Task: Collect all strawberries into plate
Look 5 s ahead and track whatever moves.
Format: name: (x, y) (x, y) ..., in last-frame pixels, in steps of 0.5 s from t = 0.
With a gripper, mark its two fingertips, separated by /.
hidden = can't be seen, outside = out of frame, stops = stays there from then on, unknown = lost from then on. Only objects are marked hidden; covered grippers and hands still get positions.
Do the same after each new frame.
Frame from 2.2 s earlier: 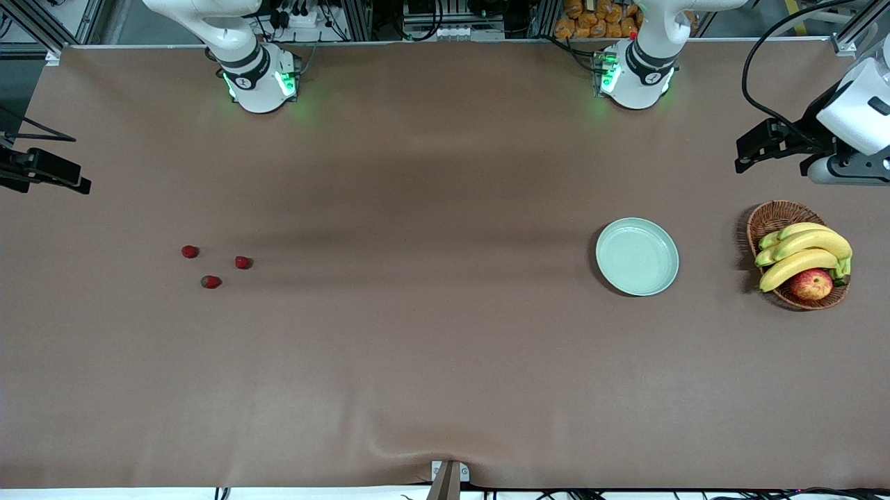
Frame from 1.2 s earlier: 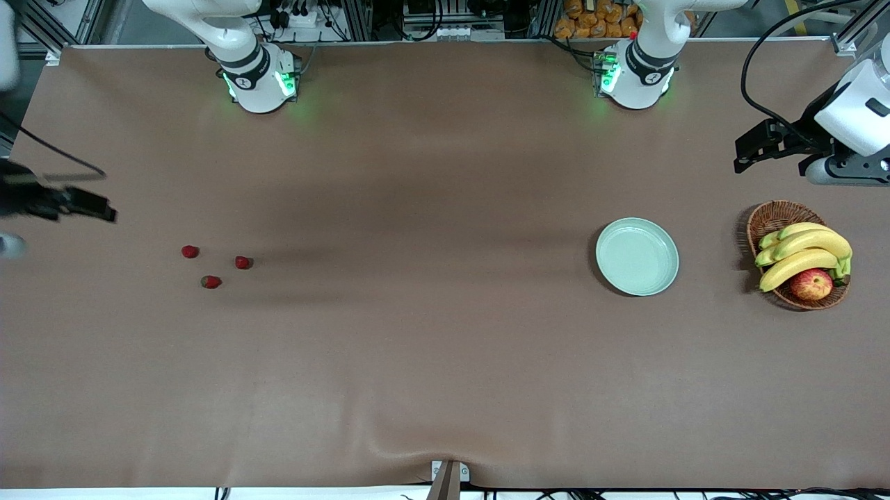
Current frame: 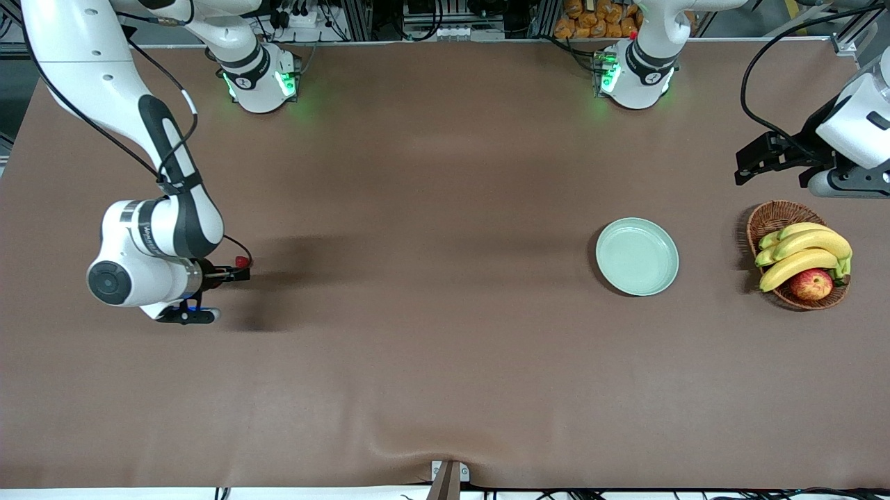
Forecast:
red strawberry: (243, 262) (243, 262) (243, 262) hidden hidden hidden hidden hidden hidden (421, 237) (421, 237)
robot's left gripper: (738, 181)/(798, 183) (740, 183)/(799, 184) (740, 183)/(799, 184) (740, 183)/(799, 184) (741, 183)/(799, 184) (741, 183)/(800, 184) (741, 185)/(799, 186) (740, 185)/(799, 186) (742, 191)/(799, 191) (725, 219)/(783, 221) (582, 237)/(633, 236)
robot's right gripper: (210, 272)/(246, 272) (218, 266)/(253, 267) (223, 263)/(254, 263) (232, 262)/(251, 262) (234, 273)/(245, 273) (305, 272)/(317, 269) (389, 247)/(400, 243) (410, 235)/(420, 229) (410, 239)/(425, 231) (369, 275)/(404, 261) (277, 297)/(315, 289)

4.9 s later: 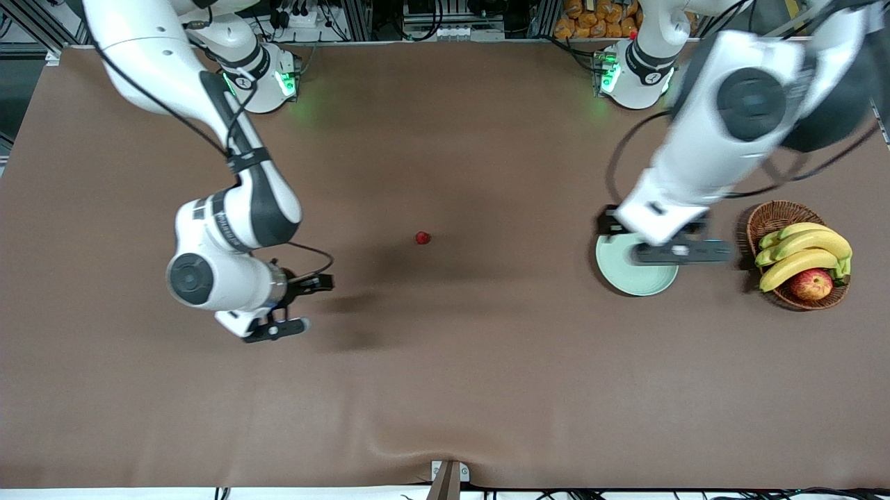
robot's left gripper: (607, 239)/(660, 237) (479, 235)/(524, 232) (405, 235)/(443, 234) (409, 235)/(444, 237) (407, 234)/(441, 237) (402, 232)/(436, 236) (402, 234)/(436, 238) (412, 237)/(424, 238) (418, 246)/(429, 246) (506, 288)/(519, 284) (586, 288)/(598, 285)
robot's right gripper: (291, 294)/(328, 286) (216, 297)/(253, 293) (187, 294)/(223, 288) (187, 295)/(221, 286) (187, 295)/(220, 284) (196, 290)/(219, 282) (203, 289)/(214, 284) (193, 303)/(205, 298) (198, 319)/(211, 313) (242, 308)/(255, 305) (326, 280)/(339, 280)

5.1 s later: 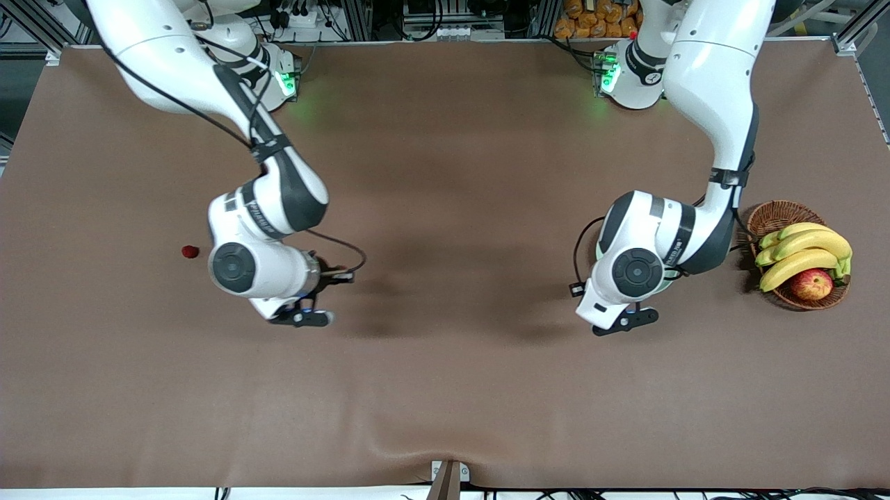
robot's left gripper: (590, 287)/(602, 283) (619, 275)/(631, 272) (645, 270)/(657, 266) (634, 271)/(661, 264) (578, 266)/(617, 262) (484, 249)/(523, 244) (420, 241)/(456, 236) (403, 242)/(437, 231) (402, 261)/(430, 240) (405, 271)/(422, 244) (407, 273)/(422, 245)
robot's right gripper: (336, 276)/(349, 276) (392, 259)/(404, 258) (410, 254)/(422, 253) (403, 260)/(422, 259) (362, 282)/(398, 284) (239, 284)/(277, 288) (181, 283)/(220, 282) (157, 277)/(194, 275) (160, 267)/(195, 264) (165, 260)/(199, 257) (171, 256)/(194, 254)

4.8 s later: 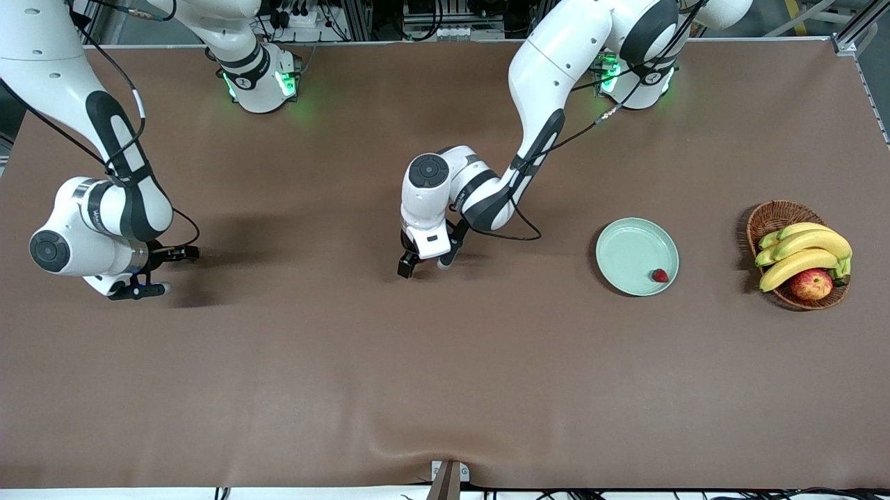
red strawberry: (416, 257) (418, 258) (429, 272) (474, 294) hidden hidden hidden (626, 257) hidden hidden hidden
red strawberry: (191, 251) (191, 251) (191, 251) (190, 252) (186, 255) (183, 258) hidden hidden (209, 274) stops
robot's left gripper: (407, 274)/(422, 246) (407, 268)/(418, 249) (417, 277)/(423, 267) (497, 311)/(500, 299) (573, 319)/(576, 306) (613, 287)/(617, 275) (622, 274)/(626, 262) (622, 280)/(632, 254) (605, 285)/(622, 253) (602, 291)/(619, 258) (594, 288)/(612, 256)
robot's right gripper: (167, 257)/(196, 254) (174, 256)/(193, 254) (178, 255)/(192, 254) (181, 255)/(190, 254) (179, 258)/(186, 257) (172, 261)/(179, 260) (209, 276)/(210, 275) (212, 275)/(212, 275) (211, 275)/(212, 275) (208, 275)/(208, 275) (199, 276)/(200, 276)

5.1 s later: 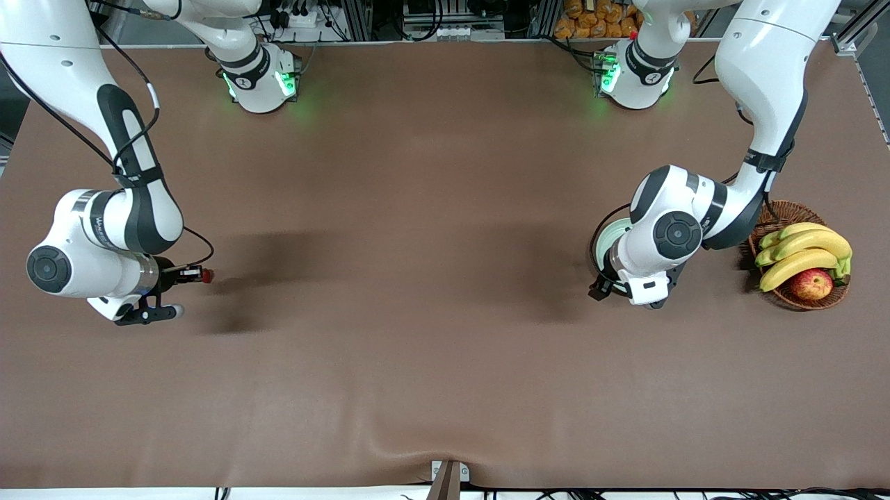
red strawberry: (206, 275) (204, 276) hidden hidden (204, 275) (223, 289) (245, 305) (373, 276) (414, 265) stops
robot's left gripper: (594, 288)/(612, 256) (591, 287)/(610, 255) (589, 286)/(608, 254) (589, 286)/(608, 254) (589, 287)/(608, 256) (584, 291)/(603, 259) (572, 295)/(593, 265) (567, 293)/(590, 264) (539, 292)/(565, 266) (483, 279)/(513, 257) (451, 285)/(482, 265)
robot's right gripper: (197, 277)/(199, 277) (181, 285)/(207, 282) (182, 281)/(208, 278) (190, 276)/(212, 273) (196, 275)/(208, 274) (188, 288)/(199, 287) (236, 305)/(248, 304) (362, 275)/(374, 276) (401, 264)/(413, 264) (394, 266)/(420, 266) (341, 283)/(378, 287)

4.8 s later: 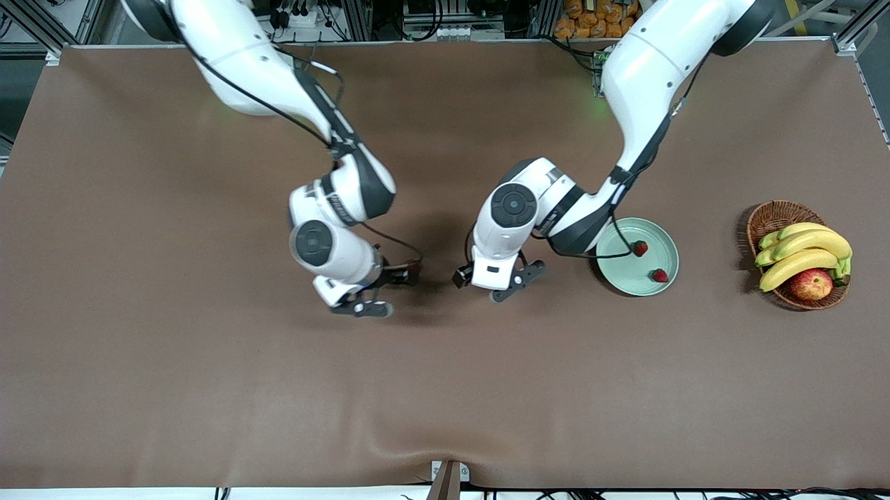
red strawberry: (413, 267) (413, 267) (413, 267) (413, 267) (413, 267) (413, 267) (414, 267) hidden hidden hidden (615, 256)
robot's left gripper: (465, 282)/(495, 261) (428, 283)/(460, 267) (396, 273)/(431, 263) (395, 272)/(431, 266) (395, 271)/(430, 267) (402, 269)/(419, 267) (411, 271)/(423, 268) (500, 305)/(510, 297) (596, 312)/(603, 301) (617, 275)/(625, 264) (625, 282)/(648, 259)
robot's right gripper: (376, 280)/(412, 281) (259, 271)/(298, 279) (138, 232)/(181, 243) (76, 201)/(127, 206) (53, 176)/(106, 179) (60, 168)/(113, 170) stops

